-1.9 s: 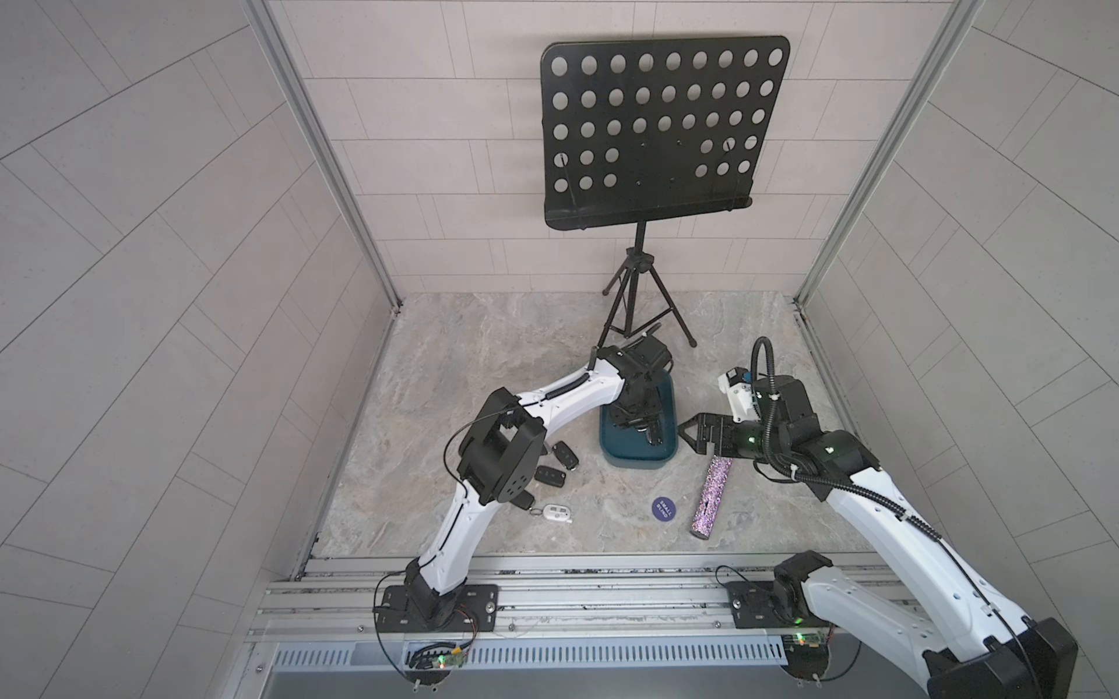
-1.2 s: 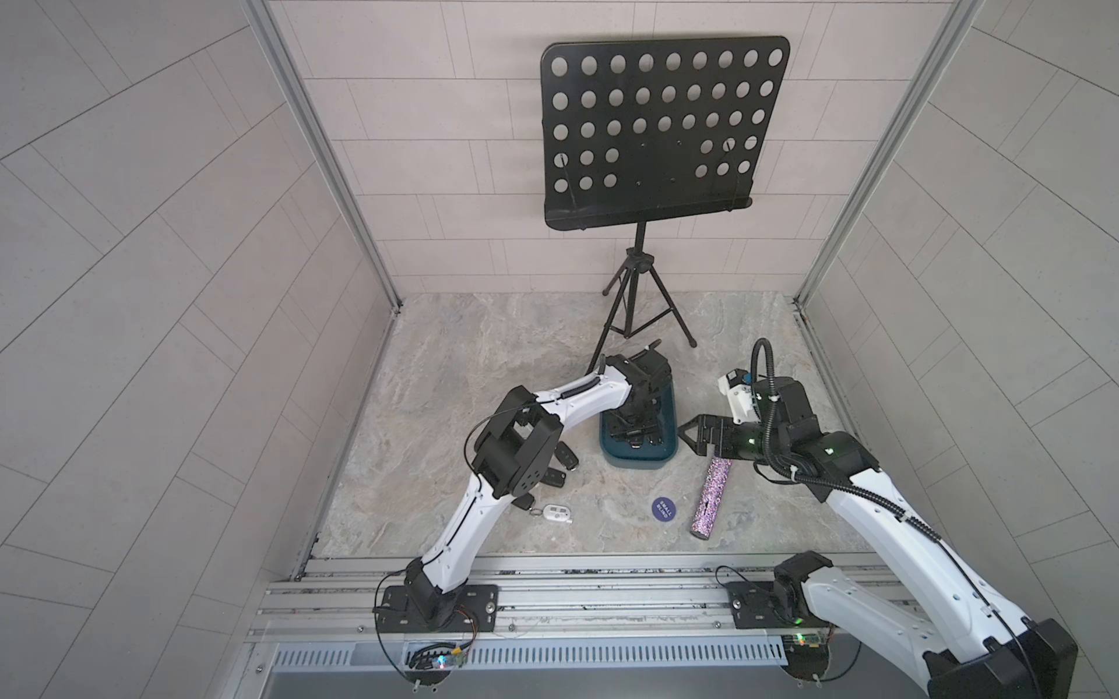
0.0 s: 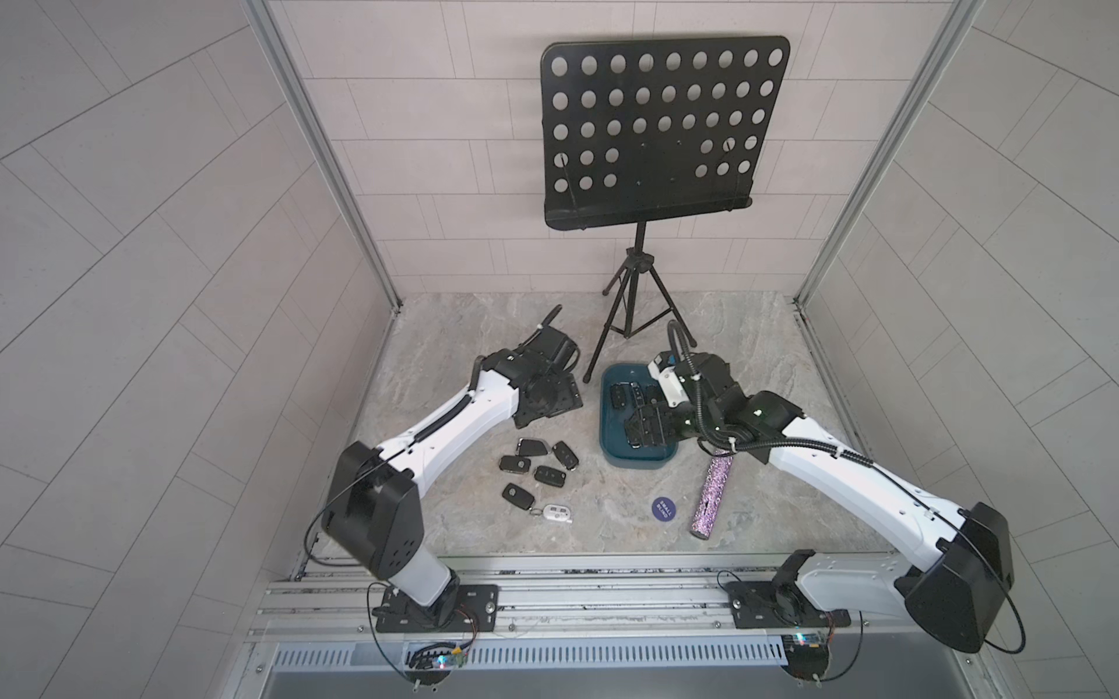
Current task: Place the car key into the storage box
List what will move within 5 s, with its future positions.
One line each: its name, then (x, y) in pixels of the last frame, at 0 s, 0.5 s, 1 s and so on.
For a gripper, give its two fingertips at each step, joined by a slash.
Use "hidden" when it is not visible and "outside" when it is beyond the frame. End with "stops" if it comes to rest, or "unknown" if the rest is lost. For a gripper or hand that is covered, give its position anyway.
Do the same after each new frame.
black car key: (565, 454) (565, 454) hidden hidden (565, 454) (565, 453) (568, 443) (602, 408) (616, 412) (619, 423) (618, 424)
left gripper: (525, 425)/(581, 402) (446, 461)/(505, 416) (447, 488)/(496, 434) (449, 491)/(498, 435) (449, 491)/(498, 437) (448, 493)/(498, 437) (449, 494)/(498, 438) (455, 486)/(504, 433) (466, 474)/(516, 426) stops
right gripper: (626, 418)/(640, 444) (556, 444)/(575, 468) (537, 455)/(563, 481) (544, 461)/(577, 460) (553, 461)/(575, 451) (557, 460)/(576, 449) (559, 450)/(578, 440) (594, 414)/(613, 406) (607, 416)/(627, 411) (610, 426)/(629, 423) (609, 428)/(631, 426)

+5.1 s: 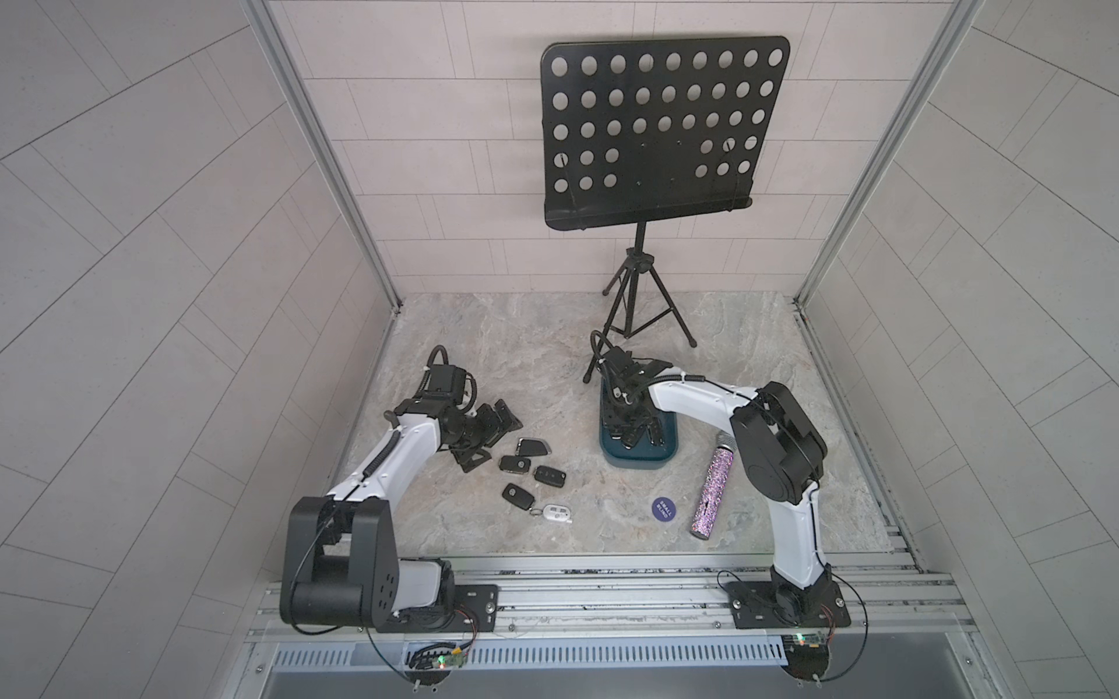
black car key: (549, 475) (549, 475) (549, 475) (549, 475) (549, 475) (549, 475) (549, 475) (549, 475) (560, 451) (604, 407) (645, 392)
left gripper: (469, 470)/(521, 423) (467, 470)/(519, 425) (462, 484)/(514, 437) (451, 498)/(502, 446) (449, 505)/(498, 449) (451, 508)/(498, 452) (451, 509)/(498, 453) (451, 509)/(498, 453) (450, 506)/(497, 449) (458, 492)/(504, 436) (470, 470)/(520, 418)
right gripper: (608, 428)/(631, 426) (610, 418)/(636, 418) (584, 433)/(601, 458) (539, 470)/(570, 491) (530, 472)/(554, 493) (536, 473)/(557, 494) (541, 469)/(556, 492) (544, 468)/(556, 489) (552, 442)/(565, 464) (595, 401)/(611, 416) (636, 396)/(656, 393)

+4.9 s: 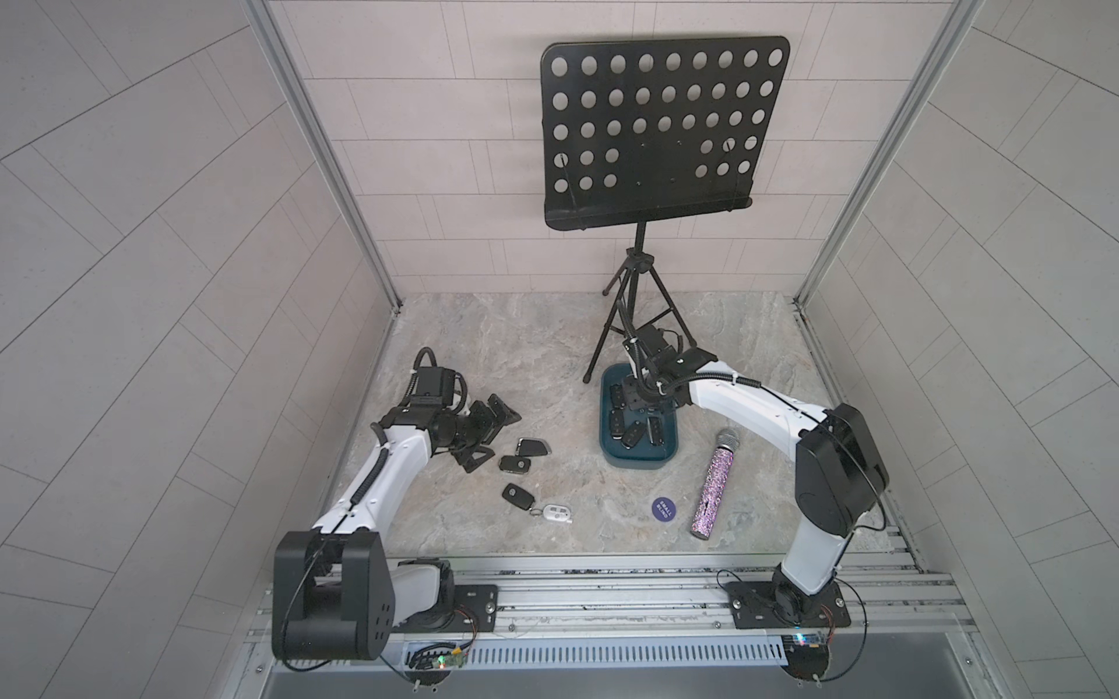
left gripper: (470, 470)/(519, 418) (469, 469)/(520, 419) (469, 468)/(521, 419) (467, 466)/(520, 419) (467, 468)/(522, 423) (470, 488)/(532, 442) (486, 529)/(533, 474) (502, 526)/(540, 477) (507, 522)/(535, 488) (509, 517)/(528, 492) (518, 496)/(536, 474)
right gripper: (636, 395)/(656, 391) (635, 399)/(656, 396) (633, 402)/(657, 398) (632, 393)/(659, 391) (646, 384)/(662, 398) (649, 412)/(656, 439) (652, 432)/(666, 458) (656, 439)/(671, 465) stops

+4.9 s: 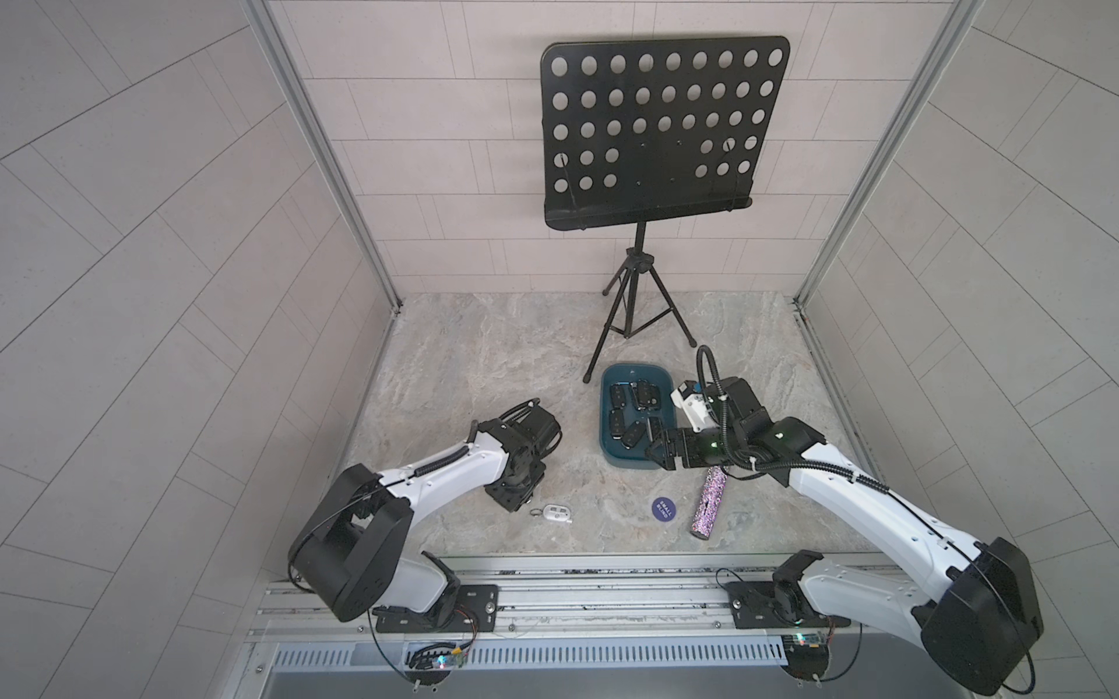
black car key: (518, 489) (557, 438) (604, 406) (630, 400) (630, 404) stops
left gripper: (510, 507)/(528, 484) (548, 453)/(569, 434) (594, 416)/(616, 404) (620, 406)/(642, 400) (620, 408)/(641, 403) (618, 408)/(642, 403) (603, 402)/(640, 395) (540, 431)/(587, 406) (477, 461)/(533, 418) (453, 500)/(503, 446) (453, 517)/(495, 456)
right gripper: (650, 444)/(668, 468) (653, 443)/(669, 467) (657, 440)/(672, 465) (662, 438)/(676, 462) (666, 439)/(679, 463) (668, 440)/(680, 465) (663, 444)/(676, 469) (626, 475)/(645, 498) (589, 506)/(615, 527) (556, 525)/(587, 541) (541, 526)/(572, 539)

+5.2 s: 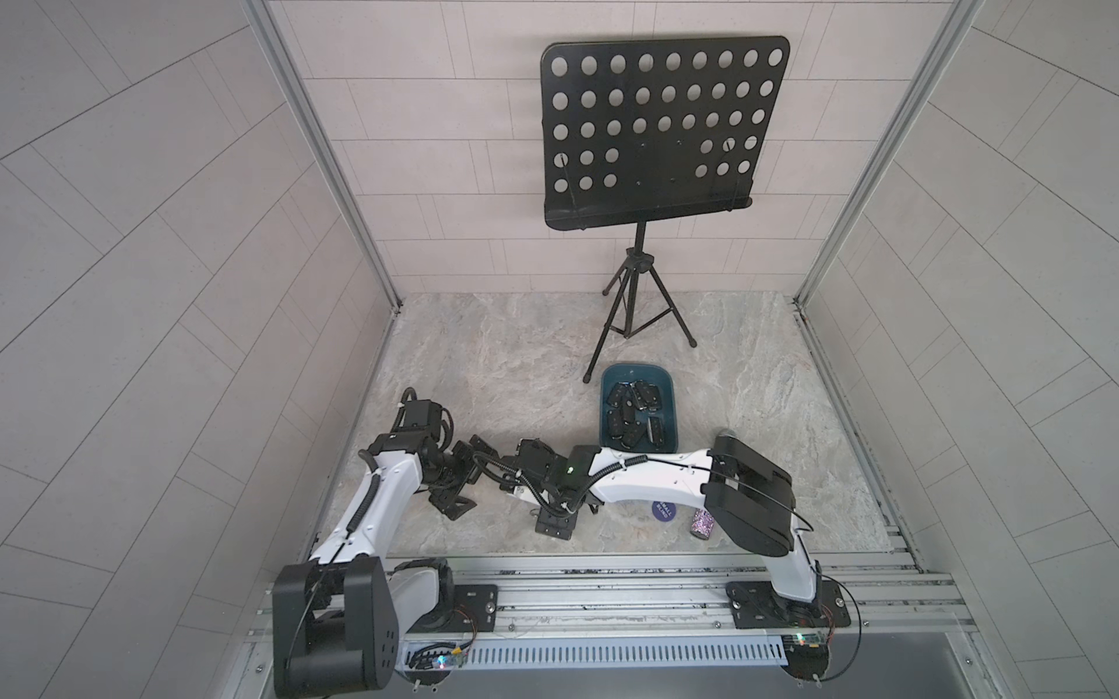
white car key: hidden hidden hidden hidden hidden (638, 409) (641, 430) stops
left gripper: (453, 517)/(495, 454) (455, 516)/(495, 454) (454, 518)/(495, 455) (452, 519)/(495, 456) (451, 519)/(493, 456) (450, 519)/(493, 456) (449, 517)/(491, 456) (447, 517)/(490, 458) (439, 517)/(488, 461) (452, 507)/(495, 450) (473, 497)/(504, 442)
right gripper: (539, 524)/(568, 536) (544, 514)/(565, 528) (549, 503)/(565, 519) (552, 485)/(572, 501) (573, 434)/(591, 450) (624, 410)/(643, 406) (631, 430)/(652, 425) (630, 424)/(654, 425) (631, 405)/(651, 421) (619, 412)/(637, 435) (617, 418)/(634, 444)

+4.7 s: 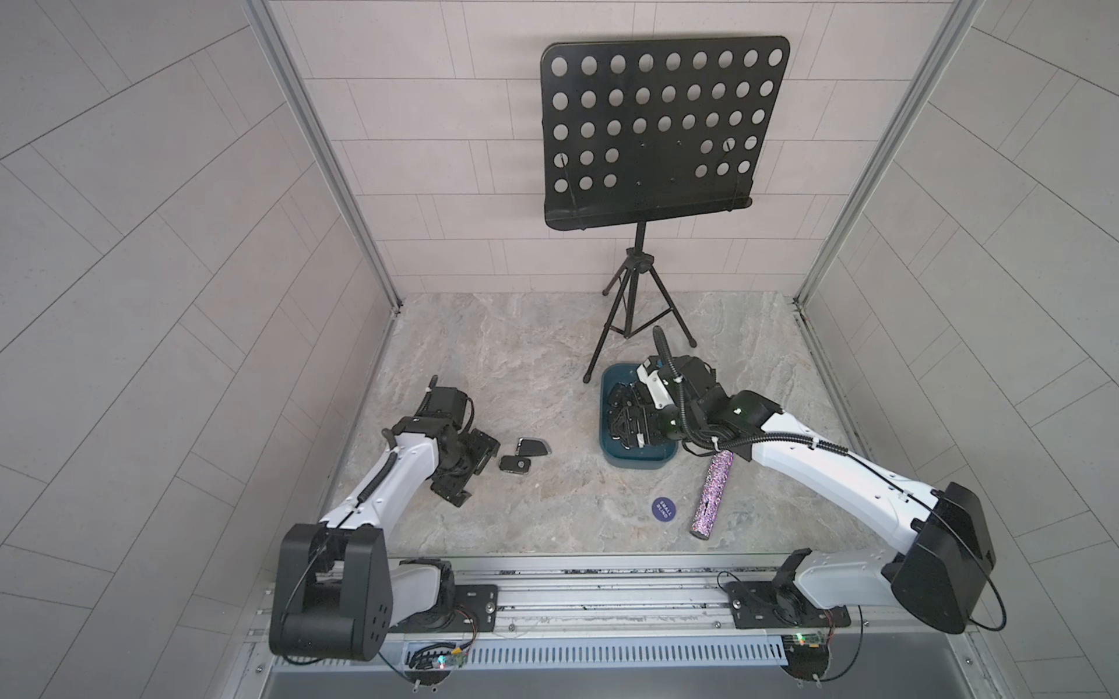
black car key: (514, 463) (514, 463) (514, 463) (515, 470) (513, 471) (511, 454) (557, 426) (604, 408) (621, 419) stops
left gripper: (458, 503)/(498, 446) (482, 494)/(507, 440) (504, 484)/(516, 435) (516, 484)/(523, 451) (515, 483)/(522, 457) (509, 466)/(522, 443) (550, 437)/(569, 419) (594, 416)/(616, 404) (610, 421)/(633, 419) (604, 412)/(638, 410) (597, 404)/(642, 400)
right gripper: (614, 416)/(631, 440) (620, 420)/(635, 446) (624, 423)/(638, 451) (627, 423)/(641, 451) (628, 423)/(642, 451) (628, 423)/(642, 451) (637, 427)/(650, 455) (645, 433)/(657, 459) stops

